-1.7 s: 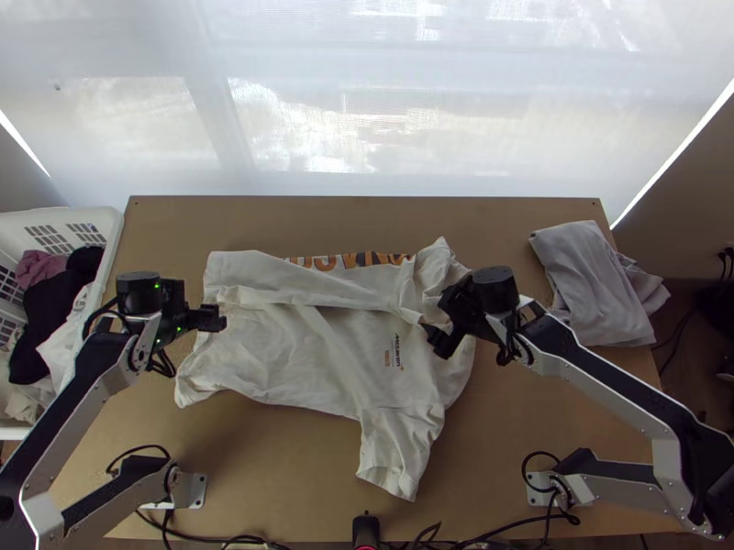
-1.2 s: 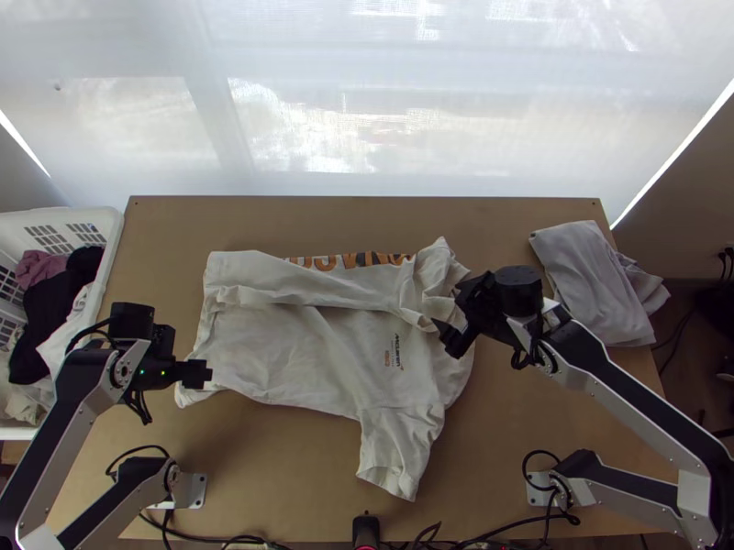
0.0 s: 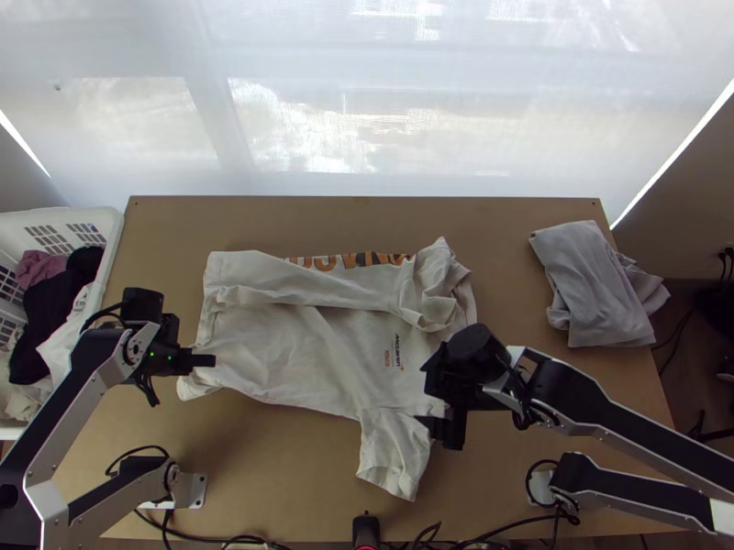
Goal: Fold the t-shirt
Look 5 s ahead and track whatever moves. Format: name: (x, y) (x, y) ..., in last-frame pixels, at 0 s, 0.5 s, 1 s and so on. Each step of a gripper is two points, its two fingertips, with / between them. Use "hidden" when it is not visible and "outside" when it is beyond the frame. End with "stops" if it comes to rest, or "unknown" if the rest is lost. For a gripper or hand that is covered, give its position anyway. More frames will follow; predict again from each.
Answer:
white printed t-shirt: (338, 346) (338, 345) (338, 345) (338, 344) (338, 341) (337, 334) (336, 327) (335, 321) (335, 313) (334, 306) (335, 299)
robot's left gripper: (189, 367)/(189, 367) (188, 358)/(188, 358) (187, 354)/(187, 354) (187, 349)/(187, 349) (186, 344)/(186, 344) (181, 337)/(181, 337) (178, 336)/(178, 336) (174, 318)/(174, 318) (171, 296)/(171, 296) (173, 279)/(173, 279) (181, 257)/(181, 257)
robot's right gripper: (412, 417)/(419, 367) (423, 482)/(412, 430) (419, 496)/(404, 450) (414, 488)/(404, 462) (404, 464)/(404, 464) (412, 404)/(412, 404) (428, 361)/(428, 361) (438, 336)/(438, 335) (447, 308)/(447, 308) (458, 273)/(458, 273) (461, 234)/(461, 234)

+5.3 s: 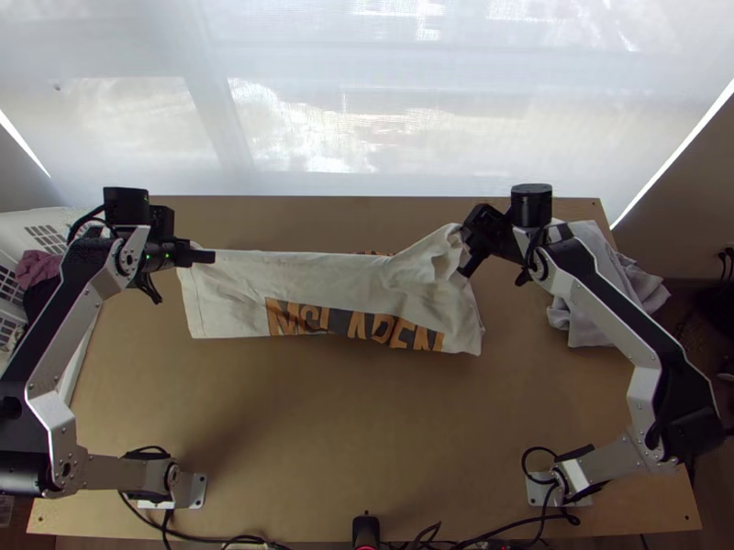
robot's left gripper: (189, 250)/(189, 250) (200, 242)/(200, 242) (209, 240)/(209, 240) (217, 241)/(217, 241) (221, 251)/(229, 252) (189, 261)/(225, 264) (187, 278)/(223, 278) (196, 277)/(231, 277) (200, 278)/(234, 278) (211, 281)/(237, 281) (229, 275)/(231, 275)
robot's right gripper: (459, 223)/(459, 223) (456, 218)/(456, 218) (453, 220)/(453, 220) (453, 225)/(453, 225) (449, 238)/(458, 227) (430, 229)/(456, 198) (385, 277)/(405, 239) (374, 310)/(389, 273) (377, 317)/(391, 282) (377, 314)/(391, 280) (376, 311)/(391, 276)

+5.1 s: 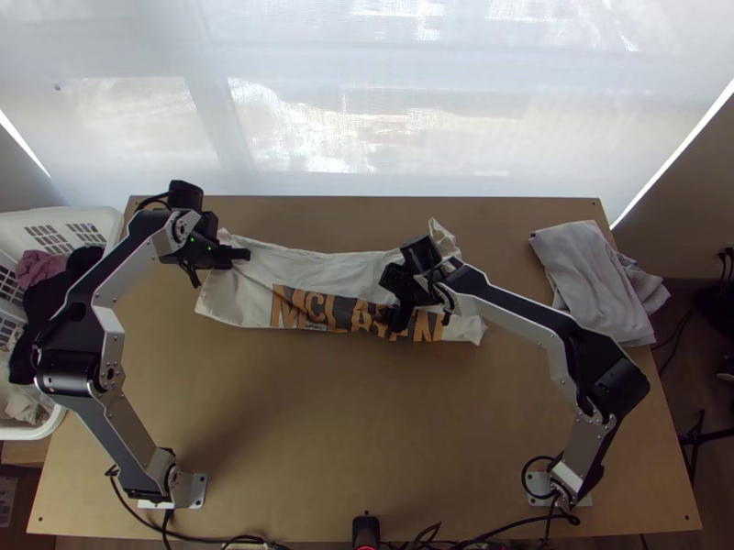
white printed t-shirt: (342, 289) (342, 283) (341, 287) (340, 290) (338, 292) (338, 292) (339, 292) (340, 286) (344, 278) (357, 271) (374, 270)
robot's left gripper: (230, 268)/(231, 268) (247, 235)/(248, 235) (227, 259)/(229, 259) (210, 288)/(226, 288) (198, 284)/(228, 283) (201, 287)/(230, 286) (225, 295)/(251, 292) (242, 277)/(245, 277) (256, 237)/(259, 237) (291, 218)/(294, 218) (333, 218)/(336, 218)
robot's right gripper: (376, 311)/(391, 276) (377, 314)/(391, 279) (376, 314)/(390, 279) (372, 313)/(387, 278) (377, 317)/(389, 281) (386, 317)/(396, 279) (384, 311)/(395, 273) (383, 307)/(393, 269) (386, 314)/(397, 276) (392, 322)/(403, 285) (391, 311)/(405, 274)

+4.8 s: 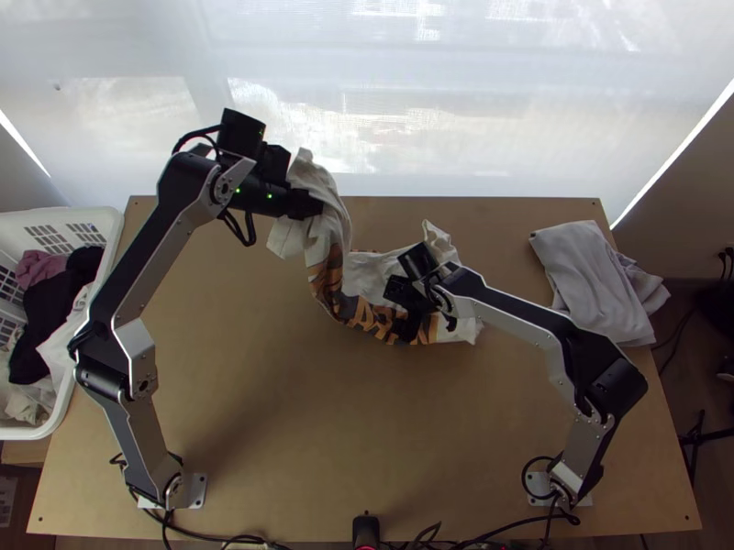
white printed t-shirt: (367, 268) (385, 274) (403, 279) (409, 285) (410, 288) (412, 289) (413, 290) (415, 290) stops
robot's left gripper: (318, 212)/(321, 213) (350, 225)/(353, 225) (397, 235)/(400, 236) (426, 266)/(429, 267) (436, 278)/(439, 279) (426, 261)/(454, 272) (344, 230)/(375, 238) (336, 270)/(366, 281) (340, 286)/(369, 298) stops
robot's right gripper: (391, 322)/(403, 286) (416, 286)/(436, 246) (468, 272)/(497, 232) (481, 280)/(513, 241) (487, 299)/(519, 260) (488, 316)/(518, 276) (454, 302)/(479, 261) (377, 294)/(393, 254) (399, 297)/(416, 261) (434, 305)/(454, 269) (444, 334)/(465, 297)

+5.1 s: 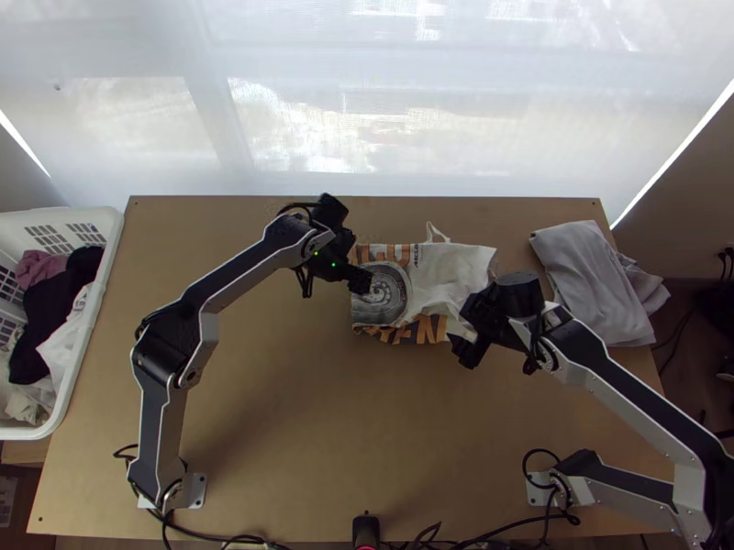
white printed t-shirt: (420, 290) (420, 290) (419, 292) (418, 293) (417, 294) (417, 294) (417, 294) (423, 284) (429, 274) (497, 252) (581, 227)
robot's left gripper: (342, 283)/(370, 295) (369, 269)/(398, 282) (361, 276)/(389, 287) (348, 275)/(376, 285) (358, 265)/(388, 278) (361, 273)/(391, 286) (359, 273)/(389, 286) (355, 271)/(385, 284) (350, 265)/(380, 278) (337, 255)/(369, 266) (323, 254)/(356, 265)
robot's right gripper: (444, 334)/(466, 297) (431, 327)/(452, 288) (425, 338)/(444, 301) (440, 371)/(457, 333) (428, 342)/(449, 303) (413, 356)/(423, 316) (414, 345)/(422, 307) (411, 323)/(419, 287) (421, 294)/(423, 290) (453, 233)/(457, 229) (560, 176)/(566, 172)

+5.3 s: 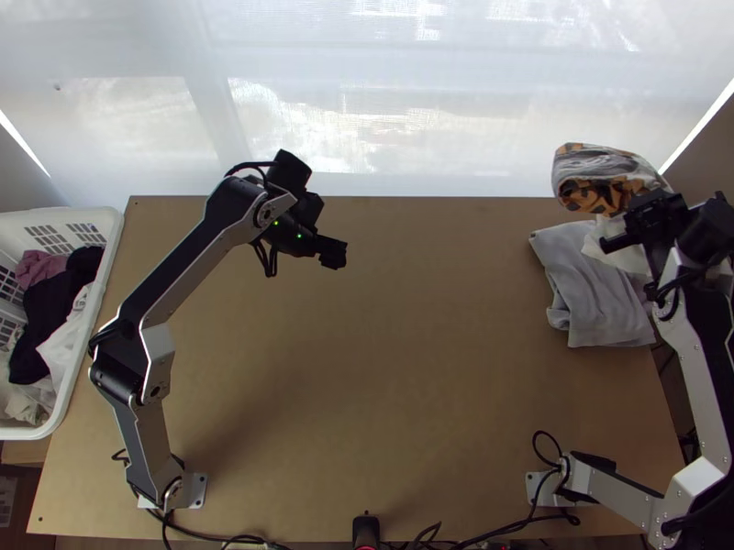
white printed t-shirt: (631, 212) (654, 243) (625, 261) (596, 272) stops
robot's left gripper: (313, 257)/(347, 267) (304, 259)/(338, 269) (290, 262)/(324, 273) (283, 261)/(318, 272) (269, 263)/(304, 273) (258, 270)/(295, 279) (252, 271)/(289, 281) (211, 240)/(254, 252) (137, 263)/(190, 272) (103, 314)/(159, 316) (134, 332)/(182, 333)
robot's right gripper: (641, 183)/(648, 179) (674, 219)/(680, 216) (598, 248)/(602, 245) (561, 283)/(582, 268) (583, 265)/(626, 242) (558, 255)/(596, 235) (556, 280)/(592, 263) (570, 216)/(619, 197) (524, 259)/(576, 236) (516, 339)/(566, 311) (489, 360)/(530, 330)

